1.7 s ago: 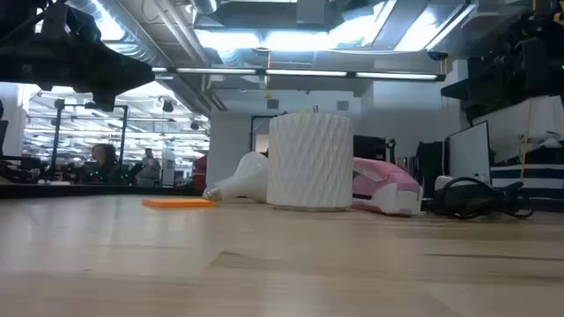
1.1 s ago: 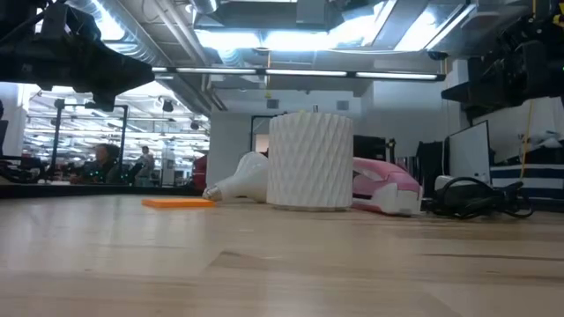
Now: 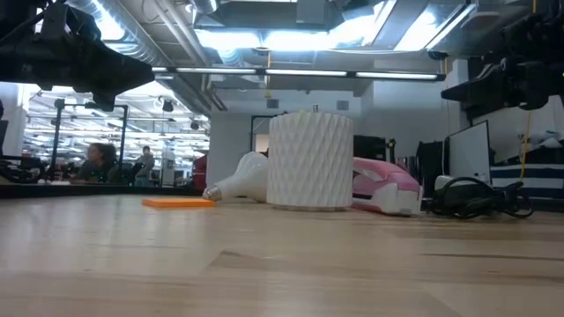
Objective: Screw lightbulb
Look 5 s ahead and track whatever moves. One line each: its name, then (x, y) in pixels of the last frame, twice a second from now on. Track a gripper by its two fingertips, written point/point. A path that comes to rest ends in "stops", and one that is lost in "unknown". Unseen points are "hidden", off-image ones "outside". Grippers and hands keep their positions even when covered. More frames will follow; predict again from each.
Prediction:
chrome lamp base with socket: (406, 190) (406, 190) (406, 190) (406, 190) (406, 190) (406, 190) (406, 190) (407, 190) (412, 180) (407, 145) (403, 109)
pink and white stapler: (382, 186) (382, 186) (382, 186) (382, 186) (382, 186) (382, 186) (382, 186) (380, 186) (375, 186) (371, 186) (368, 186)
bundled black power cord: (478, 199) (478, 199) (478, 199) (478, 199) (478, 199) (478, 199) (478, 199) (480, 199) (492, 195) (506, 168) (520, 141)
robot's right gripper: (442, 95)/(442, 95) (443, 57)/(443, 58) (447, 29)/(444, 35) (427, 36)/(419, 47) (403, 43)/(398, 50) (419, 127)/(411, 124) (423, 167)/(412, 161) (416, 177)/(408, 172) (425, 177)/(423, 177) (418, 134)/(417, 135) (433, 75)/(430, 77)

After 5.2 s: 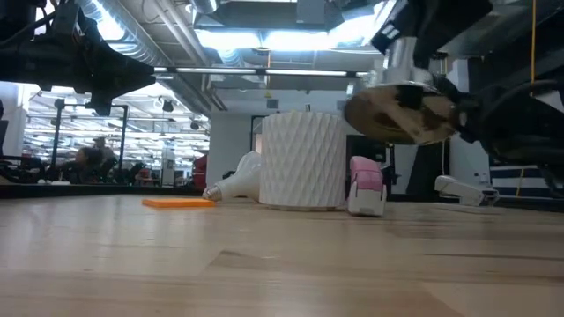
white light bulb: (246, 179) (221, 178) (196, 177) (171, 176) (158, 177) stops
chrome lamp base with socket: (401, 95) (367, 121) (334, 147) (323, 165) (351, 181) (360, 187) (342, 184) (324, 184) (320, 186) stops
white textured lampshade: (303, 161) (297, 164) (290, 166) stops
pink and white stapler: (367, 186) (368, 185) (370, 185) (375, 185) (394, 186) (409, 187) stops
bundled black power cord: (525, 130) (466, 156) (407, 181) (387, 199) (419, 198) (420, 196) (412, 197) (399, 197) (392, 197) stops
robot's right gripper: (418, 57)/(415, 59) (335, 155)/(334, 155) (328, 166)/(328, 165) (341, 138)/(339, 139) (357, 166)/(357, 166) (369, 173)/(368, 173) (338, 140)/(337, 141) (331, 164)/(329, 164) (315, 150)/(308, 147) (262, 74)/(262, 77) (284, 88)/(283, 86)

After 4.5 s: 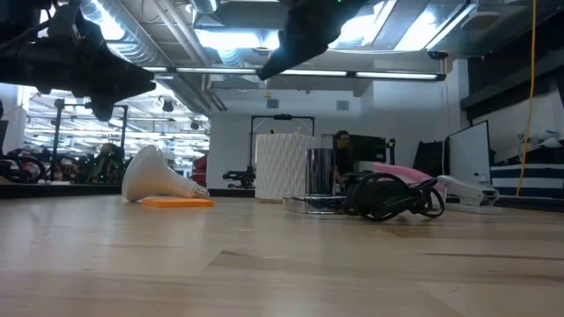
white light bulb: (157, 177) (157, 177) (158, 177) (159, 177) (164, 177) (178, 176) (187, 177) (194, 177) (201, 177) (210, 177) (216, 178)
robot's left gripper: (156, 89)/(154, 81) (162, 91)/(160, 79) (138, 169)/(144, 157) (145, 172)/(151, 163) (136, 172)/(144, 165) (158, 147)/(164, 139) (193, 124)/(198, 114) (227, 158)/(234, 150) (229, 163)/(236, 155) (230, 168)/(247, 153) (224, 148)/(239, 136)
robot's right gripper: (262, 74)/(262, 77) (284, 88)/(283, 86) (318, 76)/(314, 69) (318, 46)/(316, 39) (322, 42)/(321, 35) (328, 55)/(329, 49) (344, 70)/(347, 64) (356, 81)/(357, 76) (363, 87)/(365, 83) stops

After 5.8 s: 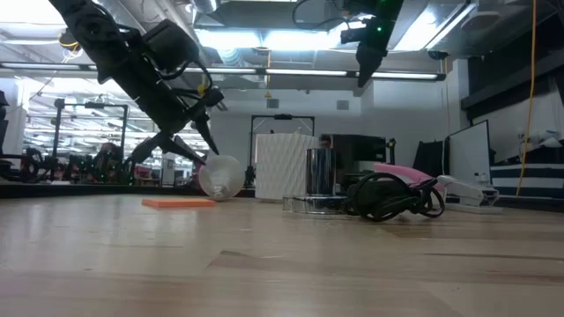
white light bulb: (221, 178) (225, 178) (230, 178) (236, 178) (223, 177) (198, 176) (188, 176) (187, 176) (188, 176) stops
robot's left gripper: (207, 163)/(218, 155) (219, 181)/(231, 173) (233, 193)/(245, 187) (232, 194)/(244, 188) (216, 200)/(229, 195) (170, 198)/(184, 197) (166, 199)/(179, 199) (165, 199)/(178, 199) (163, 197)/(185, 199) (178, 190)/(200, 189) (178, 194)/(200, 193)

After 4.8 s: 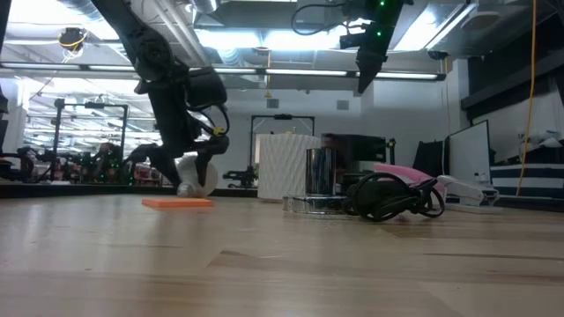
white light bulb: (195, 176) (187, 176) (205, 157) (221, 117) (254, 54) (279, 25) (297, 20) (315, 16) (318, 38) (322, 60) (326, 82)
robot's left gripper: (182, 187)/(203, 185) (177, 198)/(196, 198) (198, 179)/(210, 176) (220, 136)/(232, 129) (260, 86)/(269, 74) (281, 30)/(287, 15) (285, 21)/(290, 6) (325, 48)/(333, 35) (337, 91)/(345, 81) (336, 101)/(344, 92) (336, 106)/(345, 97)
robot's right gripper: (359, 92)/(361, 90) (359, 92)/(361, 90) (361, 85)/(363, 83) (365, 57)/(367, 58) outside/(390, 4) outside outside (453, 6)/(439, 27) (435, 33)/(426, 51) (412, 46)/(407, 63) (376, 70)/(377, 84)

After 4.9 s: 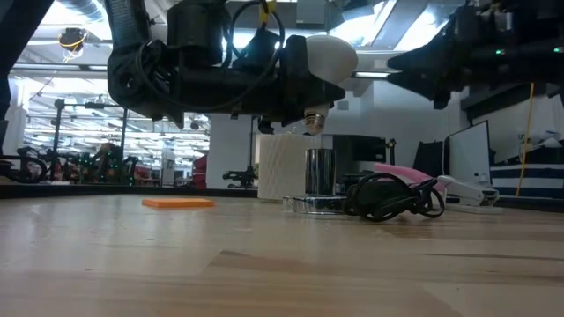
white light bulb: (324, 77) (334, 99) (338, 104) stops
bundled black power cord: (392, 197) (399, 197) (405, 198) stops
robot's left gripper: (336, 103)/(345, 95) (346, 125)/(356, 117) (348, 134)/(358, 127) stops
robot's right gripper: (385, 64)/(385, 79) (353, 82)/(356, 94) (353, 81)/(355, 93) (357, 73)/(356, 86) (351, 75)/(351, 88) (345, 66)/(343, 82) (345, 71)/(344, 86) (345, 76)/(344, 82) stops

